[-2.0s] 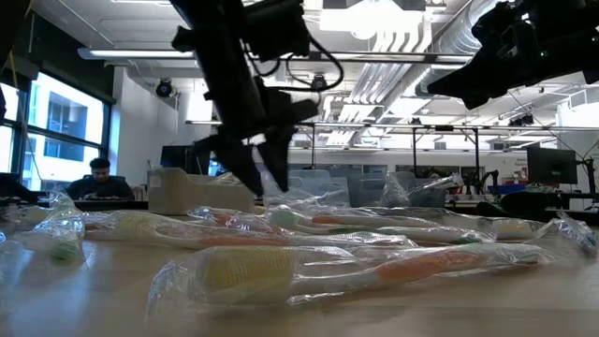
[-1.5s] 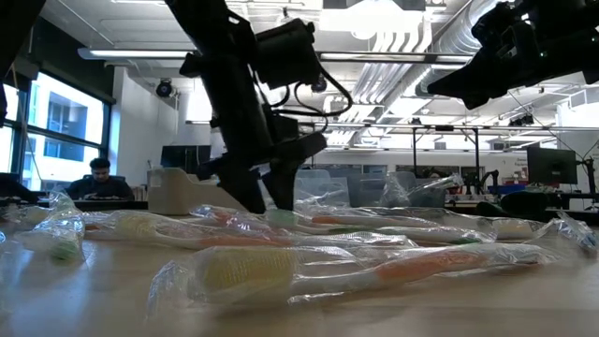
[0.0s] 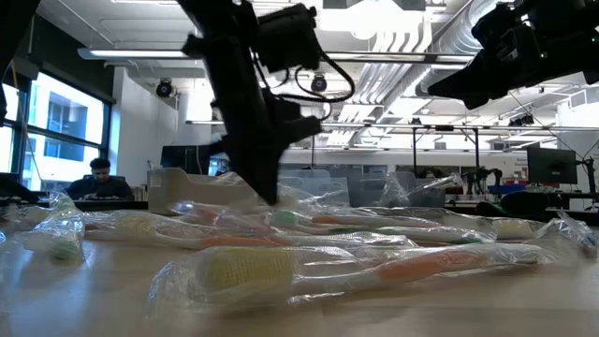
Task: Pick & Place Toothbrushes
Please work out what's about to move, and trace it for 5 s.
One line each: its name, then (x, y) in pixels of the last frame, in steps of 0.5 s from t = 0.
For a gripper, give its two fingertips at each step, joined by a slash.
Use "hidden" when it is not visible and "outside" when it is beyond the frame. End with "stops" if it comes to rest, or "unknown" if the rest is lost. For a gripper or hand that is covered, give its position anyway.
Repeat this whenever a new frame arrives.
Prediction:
pink toothbrush in plastic wrapper: (241, 213) (229, 154) (228, 117) (218, 130) (209, 155) (208, 173) (209, 182) stops
robot's left gripper: (273, 203)/(273, 203) (281, 135)/(281, 135) (259, 109)/(259, 109) (238, 120)/(238, 120) (224, 148)/(224, 148) (212, 169)/(212, 169) (224, 170)/(224, 170) (224, 169)/(230, 173) (225, 169)/(230, 173) (233, 174)/(238, 178) (234, 158)/(240, 161)
robot's right gripper: (428, 91)/(428, 91) (428, 92)/(428, 92) (428, 93)/(428, 93) (428, 92)/(428, 92) (428, 92)/(428, 92) (433, 100)/(433, 101) (439, 115)/(439, 115) (437, 111)/(437, 111) stops

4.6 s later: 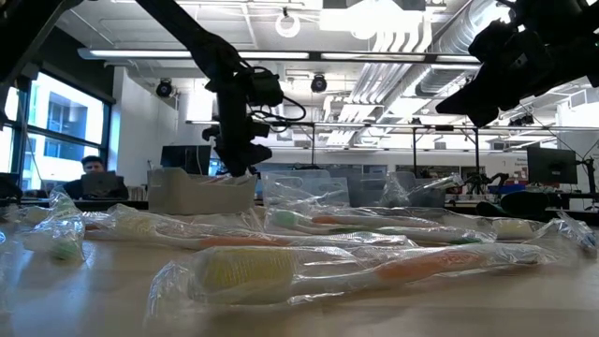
robot's left gripper: (233, 175)/(239, 178) (235, 143)/(240, 146) (265, 113)/(271, 114) (314, 75)/(320, 73) (321, 63)/(327, 60) (323, 63)/(328, 60) (323, 63)/(328, 60) (327, 58)/(334, 52) (327, 59)/(335, 52) (331, 56)/(332, 55) (335, 75)/(336, 74)

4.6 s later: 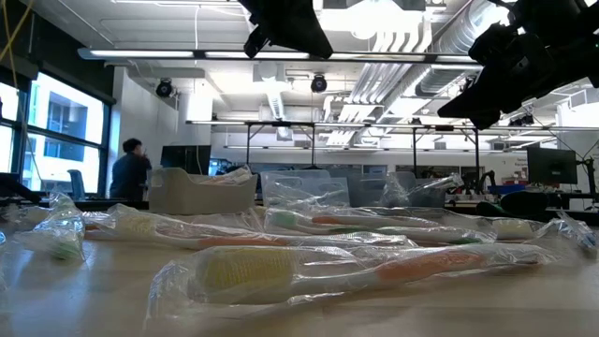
robot's left gripper: (330, 56)/(332, 55) (333, 87)/(334, 86) (315, 128)/(315, 128) (311, 190)/(311, 190) (284, 212)/(284, 212) (254, 201)/(254, 202) (247, 162)/(247, 162) (160, 144)/(160, 144) (215, 173)/(215, 173) (229, 174)/(229, 174) (242, 177)/(257, 172)
robot's right gripper: (438, 113)/(438, 113) (439, 114)/(439, 115) (439, 116)/(439, 116) (440, 117)/(440, 117) stops

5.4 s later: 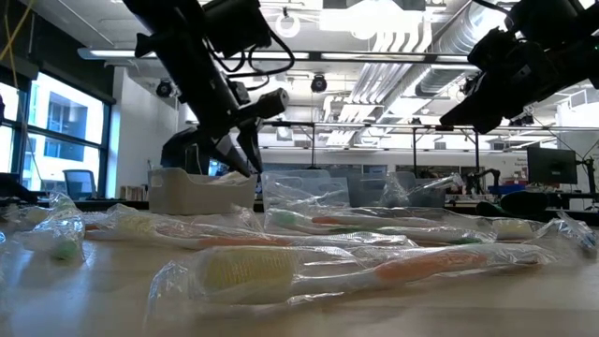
robot's left gripper: (251, 175)/(261, 171) (263, 180)/(263, 180) (259, 176)/(259, 176) (257, 187)/(257, 187) (254, 188)/(260, 188) (250, 188)/(265, 187) (238, 199)/(253, 199) (239, 204)/(254, 204) (255, 201)/(270, 200) (257, 198)/(283, 195) (249, 203)/(275, 201)

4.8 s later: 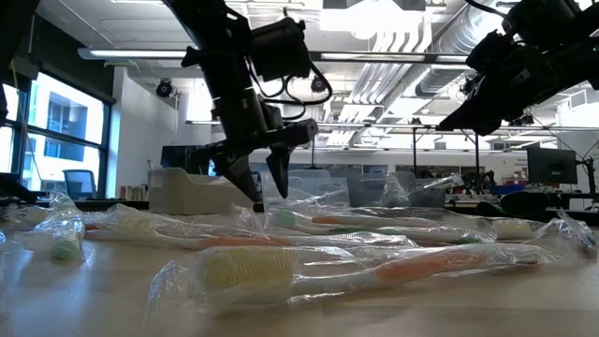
pink toothbrush in plastic wrapper: (226, 224) (226, 224) (226, 224) (226, 224) (229, 223) (230, 223) (231, 222) (232, 213) (234, 168) (230, 137) (221, 115)
robot's left gripper: (258, 200)/(284, 197) (239, 204)/(266, 203) (233, 220)/(260, 221) (236, 222)/(256, 223) (241, 225)/(248, 226) (243, 227)/(245, 227) (243, 228)/(245, 228) (247, 224)/(249, 224) (256, 174)/(258, 174) (235, 131)/(236, 131) (227, 114)/(228, 115)

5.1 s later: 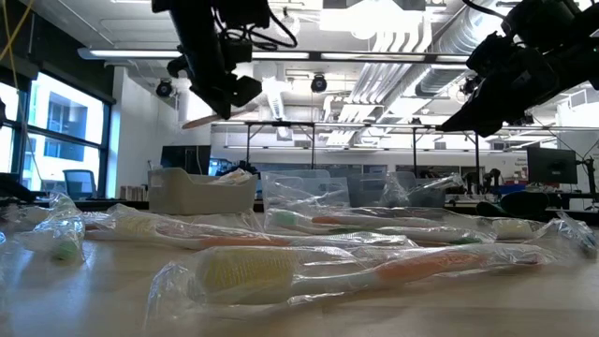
pink toothbrush in plastic wrapper: (219, 116) (213, 123) (207, 130) (203, 149) (199, 162) (194, 171) (191, 178) (194, 183) stops
robot's left gripper: (225, 116)/(226, 117) (217, 123)/(219, 124) (214, 130)/(216, 131) (217, 147)/(219, 148) (212, 160)/(213, 160) (208, 162)/(210, 163) (203, 171)/(205, 171) (200, 172)/(211, 174) (201, 173)/(216, 176) (205, 161)/(213, 164) (210, 155)/(213, 156)

